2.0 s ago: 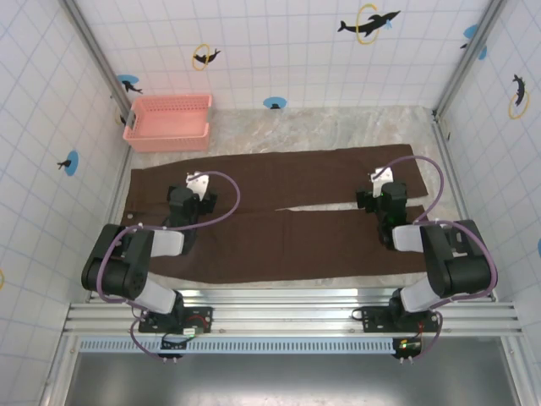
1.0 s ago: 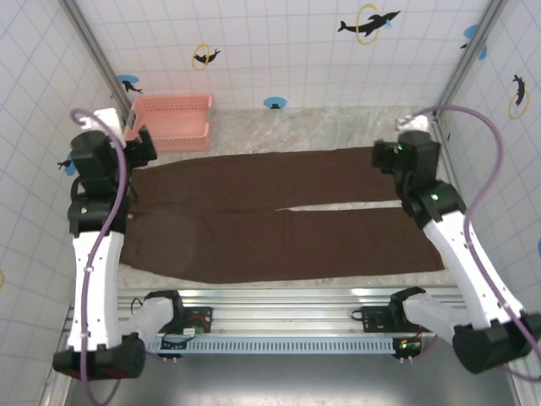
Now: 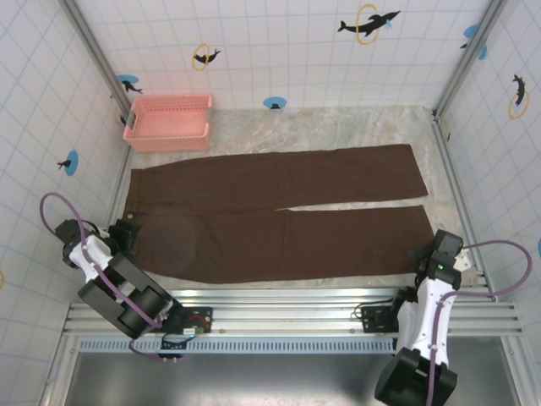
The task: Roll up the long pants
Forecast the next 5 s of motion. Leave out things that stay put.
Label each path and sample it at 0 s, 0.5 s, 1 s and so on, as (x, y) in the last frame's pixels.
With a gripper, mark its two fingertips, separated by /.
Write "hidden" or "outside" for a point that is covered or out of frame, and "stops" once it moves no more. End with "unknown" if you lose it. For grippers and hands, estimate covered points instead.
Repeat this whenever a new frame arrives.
brown long pants: (276, 216) (276, 215) (276, 214) (275, 211) (274, 203) (272, 195) (270, 188) (268, 182) (268, 179) (269, 179) (280, 178)
robot's left gripper: (133, 251)/(139, 226) (130, 256)/(135, 231) (127, 263)/(131, 240) (131, 270)/(133, 254) (131, 264)/(131, 263) (113, 232)/(113, 232) (110, 189)/(110, 189) (118, 164)/(118, 164) (127, 160)/(127, 160) (131, 159)/(131, 159) (126, 166)/(132, 159)
robot's right gripper: (421, 254)/(433, 279) (428, 257)/(428, 258) (443, 245)/(444, 246) (445, 243)/(446, 244) (448, 239)/(449, 240) (470, 207)/(470, 207) (449, 173)/(449, 173) (438, 145)/(439, 146) (424, 140)/(424, 141) (423, 143)/(423, 144) (432, 146)/(432, 147)

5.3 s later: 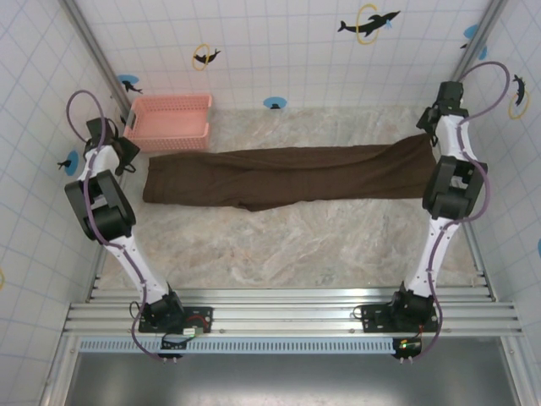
robot's left gripper: (121, 165)/(133, 150) (129, 179)/(141, 163) (147, 185)/(158, 171) (162, 186)/(173, 172) (167, 189)/(174, 180) (172, 187)/(172, 187) (171, 187)/(171, 187) (168, 191)/(168, 191) (151, 197)/(154, 194) (146, 195)/(160, 183) (153, 198)/(174, 181)
robot's right gripper: (426, 122)/(440, 129) (418, 152)/(446, 162) (432, 177)/(455, 190) (425, 173)/(444, 185) (431, 171)/(436, 174) (438, 176)/(439, 176) (446, 181)/(447, 181) (441, 186)/(458, 192) (352, 149)/(379, 154) (305, 163)/(329, 167) (292, 170)/(316, 173)

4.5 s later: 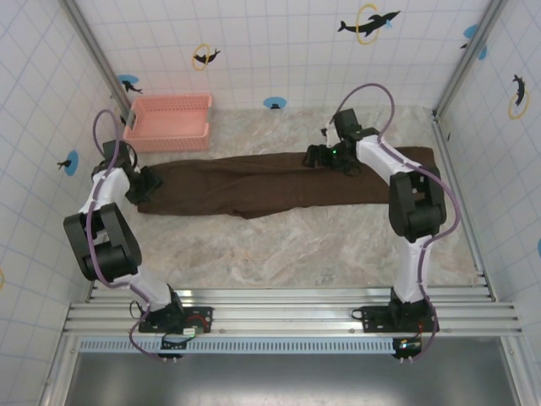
brown long pants: (288, 182) (288, 182) (288, 181) (288, 181) (288, 181) (288, 181) (289, 180) (295, 182) (303, 185) (317, 189) (297, 189)
robot's left gripper: (146, 195)/(161, 183) (153, 198)/(174, 181) (157, 194)/(179, 179) (157, 197)/(182, 184) (158, 198)/(183, 186) (157, 199)/(183, 187) (159, 205)/(185, 194) (156, 205)/(182, 194) (155, 204)/(182, 193) (156, 202)/(183, 191) (158, 198)/(184, 187)
robot's right gripper: (305, 163)/(328, 167) (292, 170)/(316, 173) (287, 167)/(310, 170) (297, 144)/(321, 147) (404, 169)/(430, 180) (409, 175)/(435, 186) (415, 174)/(442, 183) (418, 174)/(418, 174) (437, 170)/(439, 171) (452, 153)/(454, 153) (354, 141)/(355, 140)

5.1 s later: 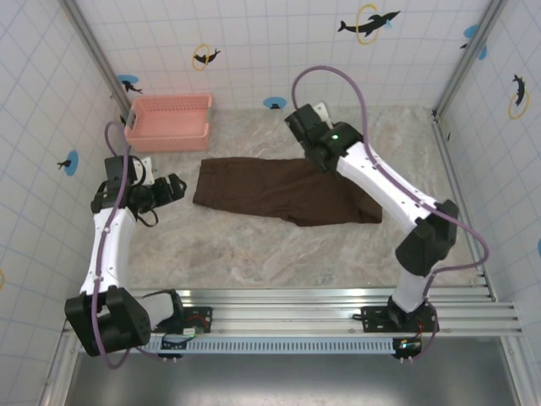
brown long pants: (292, 189) (284, 189) (279, 189) stops
robot's left gripper: (159, 197)/(184, 186) (159, 192)/(185, 182) (159, 189)/(184, 179) (160, 191)/(185, 181) (160, 193)/(185, 182) (161, 194)/(186, 183) (160, 194)/(185, 183) (169, 191)/(190, 177) (173, 186)/(192, 169) (182, 186)/(199, 169) (212, 171)/(232, 156)
robot's right gripper: (338, 137)/(340, 136) (284, 133)/(286, 132) (275, 141)/(277, 140) (267, 149)/(268, 148) (265, 147)/(266, 146) (266, 140)/(267, 139) (262, 141)/(264, 140) (250, 159)/(251, 158) (233, 171)/(236, 169) (220, 170)/(232, 161) (301, 159)/(324, 151)

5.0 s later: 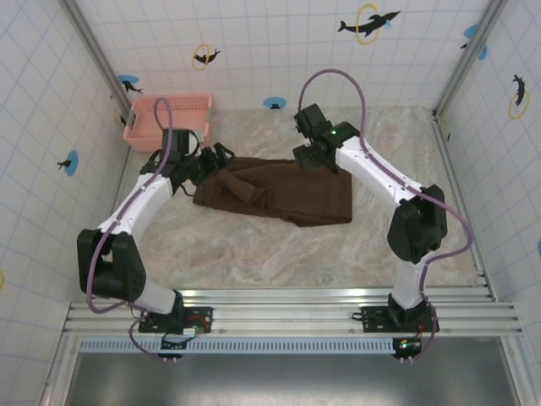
brown long pants: (276, 189) (276, 189) (276, 189) (275, 188) (272, 185) (272, 185) (272, 187) (289, 190) (302, 193) (301, 198) (315, 211)
robot's left gripper: (213, 171)/(233, 156) (219, 184)/(241, 170) (230, 182)/(235, 179) (231, 168)/(233, 167) (235, 151)/(236, 151) (236, 157)/(237, 157) (236, 163)/(237, 163) (216, 168)/(230, 165) (203, 172)/(228, 166) (235, 177)/(260, 171) (253, 193)/(279, 185)
robot's right gripper: (302, 160)/(324, 152) (316, 159)/(340, 152) (321, 167)/(345, 162) (310, 181)/(332, 180) (315, 197)/(336, 198) (329, 192)/(351, 194) (333, 196)/(341, 197) (353, 196)/(354, 196) (371, 197)/(372, 198) (358, 194)/(360, 194) (372, 224)/(385, 228)

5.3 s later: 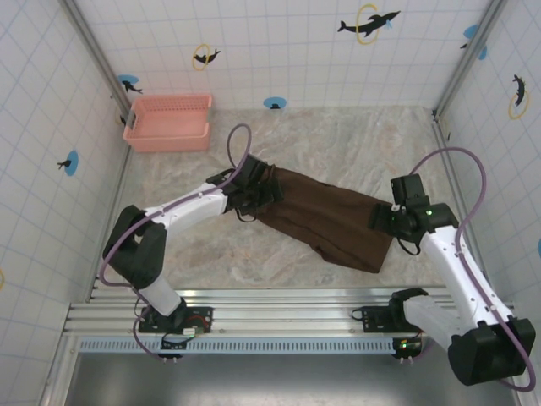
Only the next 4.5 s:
brown long pants: (325, 219) (318, 204) (311, 189) (303, 180) (302, 178) (300, 178) (300, 179) (300, 179) (301, 177) (302, 190)
robot's left gripper: (256, 204)/(281, 194) (260, 206)/(284, 195) (252, 142)/(273, 129) (241, 150)/(262, 136) (277, 217)/(300, 205) (283, 239)/(306, 226) (285, 243)/(304, 230) (287, 237)/(292, 232) (284, 228)/(285, 227) (259, 146)/(261, 146)
robot's right gripper: (371, 220)/(396, 228) (367, 206)/(393, 214) (361, 198)/(386, 204) (347, 197)/(370, 204) (345, 213)/(367, 220) (347, 220)/(347, 220) (346, 219)/(347, 220) (347, 219)/(348, 220) (347, 212)/(349, 212) (358, 138)/(359, 138)

